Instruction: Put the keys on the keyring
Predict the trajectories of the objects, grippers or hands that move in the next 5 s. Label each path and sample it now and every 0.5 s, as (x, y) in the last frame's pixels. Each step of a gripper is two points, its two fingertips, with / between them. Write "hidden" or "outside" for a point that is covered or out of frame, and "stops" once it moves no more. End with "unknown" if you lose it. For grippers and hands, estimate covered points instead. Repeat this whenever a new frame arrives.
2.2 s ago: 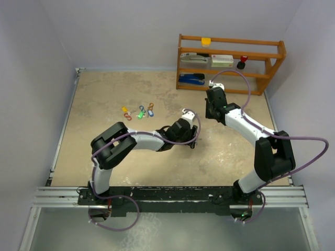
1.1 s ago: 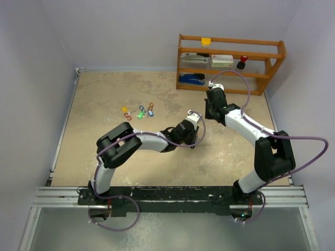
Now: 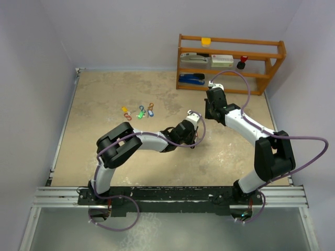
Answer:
key with black tag: (194, 143) (194, 143) (194, 143) (194, 143) (194, 143) (194, 143) (194, 143) (193, 141) (191, 139) (189, 137) (188, 137)
robot's left gripper: (194, 136)/(195, 137) (194, 136)/(194, 136) (193, 134)/(194, 134) (189, 134)/(194, 137) (188, 135)/(194, 137) (190, 132)/(196, 135) (192, 133)/(197, 137) (194, 133)/(198, 136) (194, 132)/(195, 134) (190, 123)/(191, 124) (187, 122)/(191, 124)

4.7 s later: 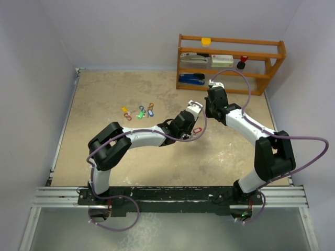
robot's left gripper: (189, 122)/(192, 124) (183, 121)/(188, 123) (169, 119)/(178, 120) (167, 117)/(176, 118) (163, 116)/(172, 116) (162, 116)/(171, 116) (161, 117)/(170, 117) stops
robot's right gripper: (209, 112)/(209, 112) (205, 121)/(205, 121) (200, 124)/(200, 124) (202, 125)/(202, 125) (201, 127)/(201, 127) (198, 127)/(198, 127) (197, 127)/(197, 127) (196, 128)/(196, 128) (194, 128)/(194, 128) (191, 126)/(191, 126) (190, 125)/(190, 125)

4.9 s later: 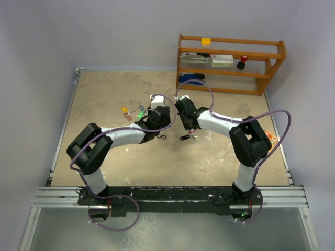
robot's right gripper: (190, 125)/(190, 125) (195, 124)/(195, 124) (197, 125)/(197, 125) (197, 125)/(197, 125) (196, 127)/(196, 127) (193, 128)/(193, 128) (193, 128)/(193, 128) (191, 129)/(191, 129) (189, 131)/(189, 131) (188, 133)/(188, 133) (193, 130)/(193, 130)

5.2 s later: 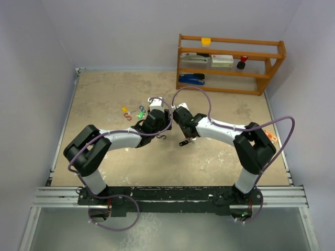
robot's left gripper: (162, 121)/(171, 121) (158, 120)/(167, 119) (143, 116)/(152, 114) (135, 116)/(145, 112) stops

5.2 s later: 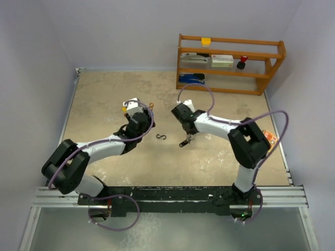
robot's left gripper: (142, 119)/(152, 116) (173, 120)/(182, 121) (179, 129)/(188, 132) (178, 129)/(187, 131) (178, 130)/(187, 133) (177, 130)/(186, 132) (178, 131)/(187, 133) (182, 132)/(191, 134) (185, 132)/(192, 134) (186, 131)/(191, 132) (180, 129)/(186, 130)
robot's right gripper: (197, 129)/(197, 129) (204, 118)/(204, 118) stops

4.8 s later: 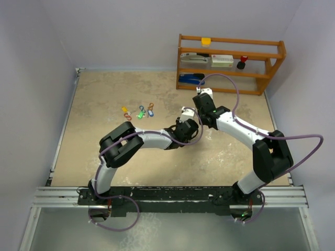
robot's left gripper: (183, 130)/(188, 131) (174, 125)/(179, 126) (156, 120)/(162, 120) (161, 119)/(167, 120) (155, 124)/(161, 125) (160, 125)/(165, 125) stops

